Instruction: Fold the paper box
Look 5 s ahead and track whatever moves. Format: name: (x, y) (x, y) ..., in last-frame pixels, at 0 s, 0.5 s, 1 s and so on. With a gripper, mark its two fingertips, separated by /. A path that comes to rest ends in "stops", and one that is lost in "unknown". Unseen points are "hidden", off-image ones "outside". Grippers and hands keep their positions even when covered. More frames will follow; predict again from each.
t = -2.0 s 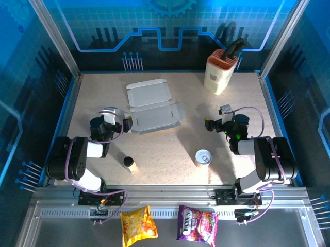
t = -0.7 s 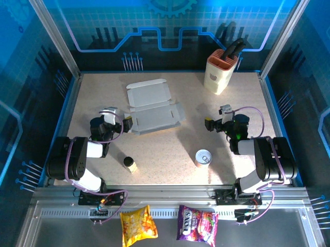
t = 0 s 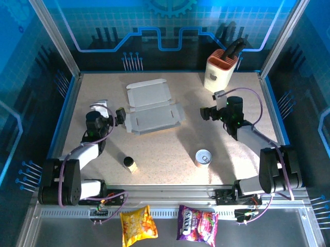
flat white paper box: (153, 107) (153, 107) (153, 107) (152, 107) (153, 111) (158, 116) (158, 117) (158, 117) (159, 116) (160, 117) (161, 123)
robot's left gripper: (104, 109)/(121, 108) (118, 113)/(132, 108) (128, 124)/(141, 119) (130, 123)/(142, 118) (129, 119)/(142, 114) (138, 109)/(151, 106) (149, 104)/(162, 102) (152, 98)/(164, 97) (145, 105)/(158, 103) (141, 116)/(154, 114) (148, 131)/(161, 129)
robot's right gripper: (203, 108)/(219, 103) (177, 111)/(192, 106) (159, 120)/(172, 116) (143, 126)/(155, 125) (143, 135)/(154, 133) (170, 132)/(182, 130) (162, 127)/(175, 125) (151, 141)/(162, 139) (159, 137)/(170, 137) (175, 125)/(185, 127) (176, 113)/(186, 115)

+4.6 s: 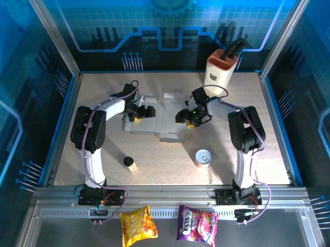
flat white paper box: (160, 117) (162, 125) (163, 133) (164, 136) (164, 136) (165, 135) (168, 129) (171, 126) (171, 126) (169, 126) (167, 127)
robot's left gripper: (141, 119)/(154, 116) (151, 134)/(164, 133) (170, 145)/(183, 144) (172, 135)/(185, 134) (151, 124)/(163, 120) (143, 130)/(155, 125) (143, 130)/(154, 125) (142, 129)/(153, 123) (142, 128)/(154, 122) (140, 127)/(151, 121) (139, 127)/(150, 121)
robot's right gripper: (177, 123)/(187, 125) (176, 112)/(186, 114) (163, 106)/(172, 108) (159, 107)/(168, 109) (162, 116)/(170, 118) (151, 129)/(159, 131) (157, 120)/(165, 123) (161, 116)/(169, 119) (167, 119)/(176, 121) (162, 132)/(171, 133) (158, 134)/(167, 135)

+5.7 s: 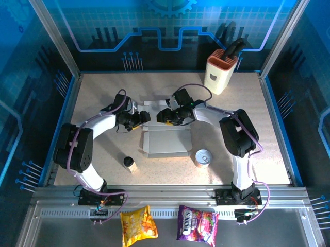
robot's left gripper: (139, 125)/(149, 120) (141, 127)/(151, 122) (142, 129)/(151, 124) (145, 125)/(151, 121) (143, 126)/(150, 122) (143, 127)/(149, 124) (146, 126)/(150, 123) (151, 127)/(155, 125) (151, 127)/(155, 125) (147, 117)/(153, 115) (145, 110)/(151, 106)
robot's right gripper: (157, 122)/(165, 123) (158, 125)/(165, 127) (158, 125)/(165, 127) (158, 125)/(165, 127) (158, 125)/(165, 127) (158, 125)/(165, 127) (158, 125)/(165, 127) (159, 126)/(164, 128) (160, 127)/(165, 128) (161, 127)/(167, 128) (160, 104)/(165, 106)

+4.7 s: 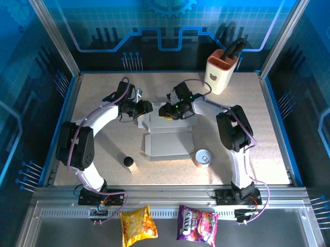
robot's left gripper: (145, 113)/(152, 110) (144, 108)/(151, 104) (145, 105)/(152, 102) (145, 103)/(153, 99) (145, 104)/(152, 100) (146, 102)/(152, 99) (150, 104)/(156, 100) (153, 104)/(159, 100) (153, 105)/(159, 101) (147, 97)/(154, 93) (136, 111)/(144, 108)
robot's right gripper: (159, 116)/(165, 118) (160, 102)/(165, 104) (160, 103)/(165, 105) (160, 104)/(165, 106) (160, 104)/(165, 106) (161, 104)/(165, 106) (161, 104)/(165, 106) (161, 104)/(165, 106) (161, 104)/(165, 106) (164, 103)/(169, 105) (170, 117)/(175, 119)

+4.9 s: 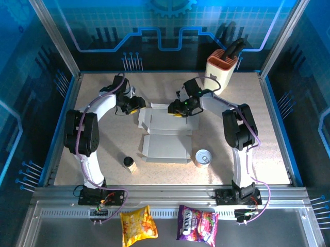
flat white paper box: (168, 133) (168, 133) (169, 133) (171, 134) (172, 134) (172, 134) (172, 135) (172, 134) (172, 129) (168, 113) (163, 111)
robot's left gripper: (137, 111)/(144, 107) (137, 118)/(145, 115) (142, 118)/(147, 115) (144, 118)/(149, 116) (147, 120)/(151, 118) (148, 119)/(150, 118) (150, 120)/(152, 119) (152, 119)/(152, 119) (151, 111)/(151, 111) (147, 99)/(148, 99) (145, 101)/(145, 101)
robot's right gripper: (168, 113)/(174, 115) (169, 118)/(175, 120) (170, 120)/(175, 122) (170, 120)/(175, 122) (170, 121)/(175, 123) (169, 121)/(175, 123) (169, 121)/(174, 123) (169, 121)/(174, 123) (170, 113)/(175, 115) (177, 92)/(184, 91) (184, 96)/(191, 87)

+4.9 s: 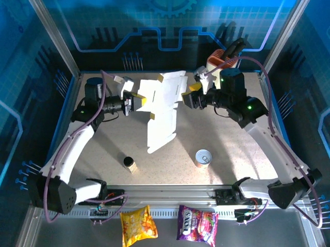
flat white paper box: (162, 108) (166, 123) (172, 138) (174, 141) (174, 140) (173, 140) (173, 140) (172, 137) (163, 120) (156, 110) (163, 122)
robot's left gripper: (146, 99)/(146, 99) (142, 116)/(142, 117) (141, 124)/(141, 125) (141, 125)/(141, 125) (141, 126)/(141, 126) (141, 126)/(141, 126) (141, 125)/(141, 126) (140, 118)/(142, 126) (129, 94)/(139, 102) (136, 104)/(145, 102) (145, 122)/(151, 119)
robot's right gripper: (182, 95)/(190, 88) (185, 102)/(192, 86) (179, 126)/(180, 104) (178, 135)/(178, 125) (180, 131)/(180, 129) (180, 131)/(180, 129) (180, 132)/(180, 128) (181, 129)/(181, 129) (181, 100)/(182, 100) (173, 99)/(173, 99) (181, 112)/(182, 112)

